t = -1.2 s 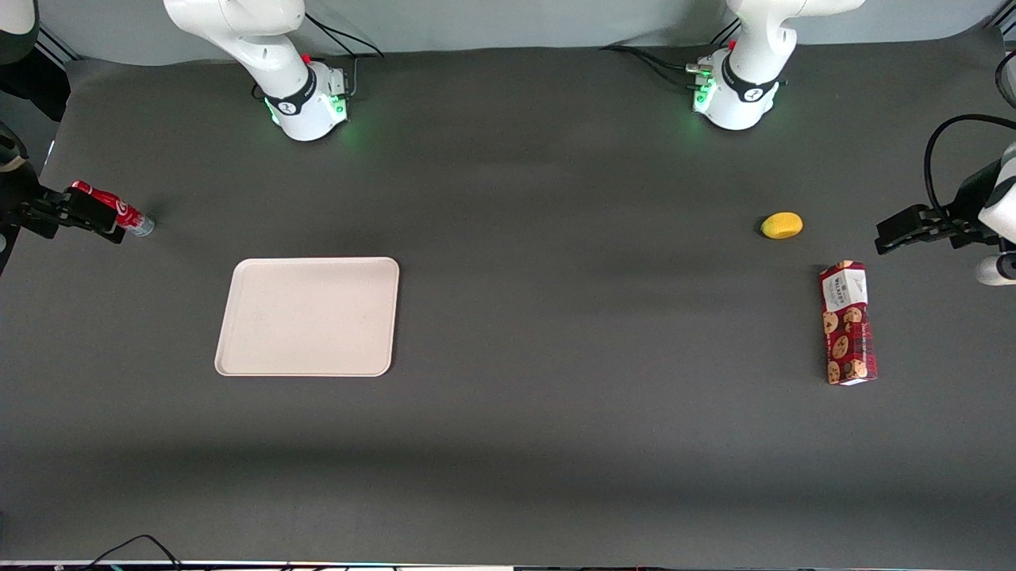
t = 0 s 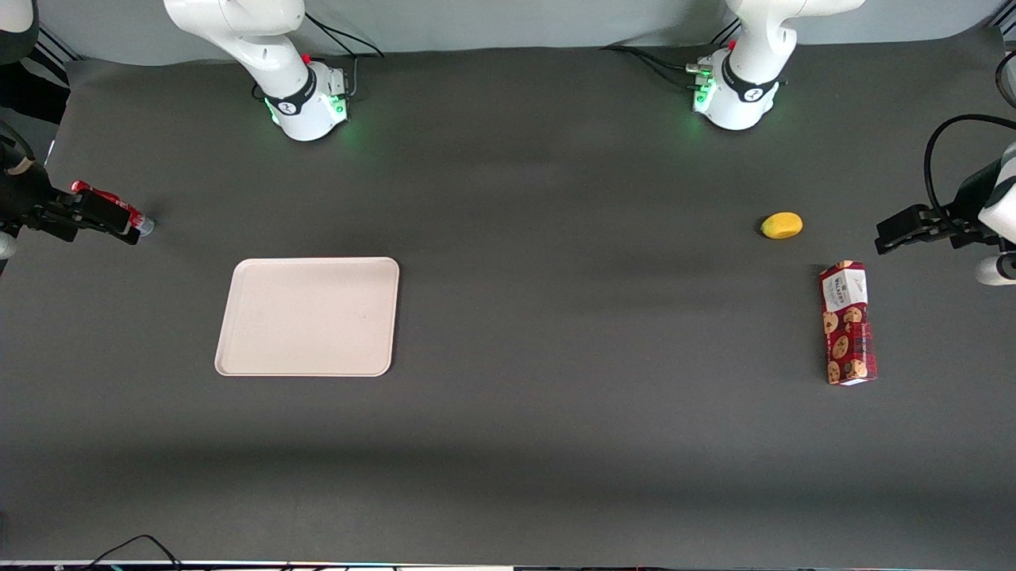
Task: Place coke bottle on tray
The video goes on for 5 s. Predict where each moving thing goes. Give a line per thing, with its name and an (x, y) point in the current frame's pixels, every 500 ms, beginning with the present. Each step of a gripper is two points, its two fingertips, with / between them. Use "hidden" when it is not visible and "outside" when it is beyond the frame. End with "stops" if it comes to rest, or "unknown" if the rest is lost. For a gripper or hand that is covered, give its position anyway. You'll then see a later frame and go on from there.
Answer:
gripper: (77, 236)/(134, 239) (75, 234)/(132, 237) (17, 196)/(72, 203) outside/(44, 170) (20, 161)/(58, 171) (51, 174)/(87, 185) (56, 175)/(92, 187) (67, 183)/(102, 193) (75, 184)/(108, 195) (84, 190)/(104, 196) (87, 193)/(102, 198)

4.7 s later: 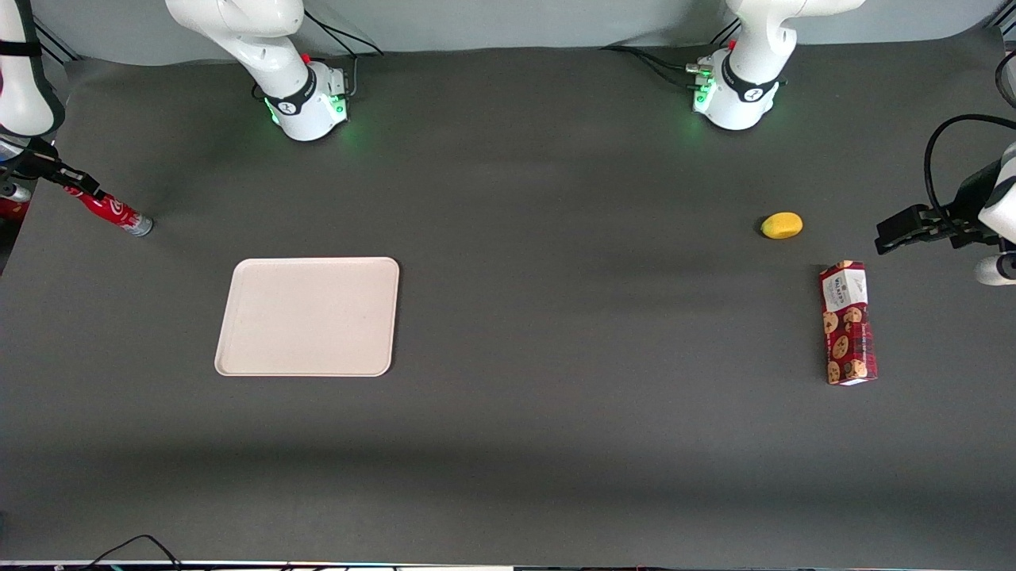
red coke bottle: (111, 209) (109, 214) (66, 210) (45, 218) (106, 252) (167, 288) (206, 320) (235, 343) stops
gripper: (87, 192)/(102, 197) (86, 197)/(100, 201) (46, 195)/(61, 198) outside (67, 234)/(89, 236) (146, 283)/(166, 284) (182, 320)/(200, 322) (212, 331)/(229, 333) (210, 329)/(228, 331) (208, 330)/(228, 331) (184, 331)/(228, 335)

